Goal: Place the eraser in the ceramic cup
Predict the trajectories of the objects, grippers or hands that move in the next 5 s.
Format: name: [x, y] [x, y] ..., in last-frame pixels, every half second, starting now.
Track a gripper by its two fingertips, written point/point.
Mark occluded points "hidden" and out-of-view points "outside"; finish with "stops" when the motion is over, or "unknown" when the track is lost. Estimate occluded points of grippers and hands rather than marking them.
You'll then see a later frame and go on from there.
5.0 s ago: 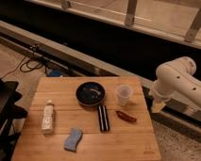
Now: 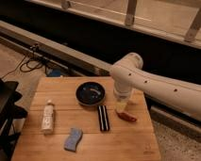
robot's right gripper: [118, 113]/[117, 95] [107, 122]/[112, 105] [108, 116]/[113, 100] [108, 115]/[114, 100] [107, 114]/[113, 99] [106, 114]/[113, 100] [99, 116]/[107, 103] [92, 118]/[102, 106] [98, 114]/[109, 103] [100, 115]/[111, 105] [98, 120]/[109, 110]

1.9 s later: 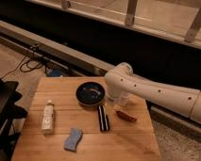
black eraser with white stripes: [104, 118] [104, 118] [104, 118] [103, 119] [103, 119] [103, 119] [103, 120] [104, 116] [105, 111] [107, 106] [108, 101]
robot's right gripper: [107, 114]/[113, 99] [106, 114]/[113, 100] [103, 115]/[110, 102] [92, 118]/[101, 106] [97, 115]/[108, 103] [100, 115]/[111, 104] [99, 119]/[110, 109] [100, 119]/[109, 110] [102, 112]/[104, 110] [99, 100]/[100, 99] [99, 96]/[100, 95]

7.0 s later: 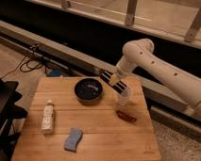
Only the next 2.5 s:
black eraser with white stripes: [113, 82] [115, 82] [119, 84] [126, 88] [125, 89] [125, 90]
robot's right gripper: [114, 81]/[115, 80] [115, 81]/[116, 80] [120, 83]/[121, 82] [125, 89]/[130, 86] [119, 93]/[131, 85] [119, 92]/[132, 82]

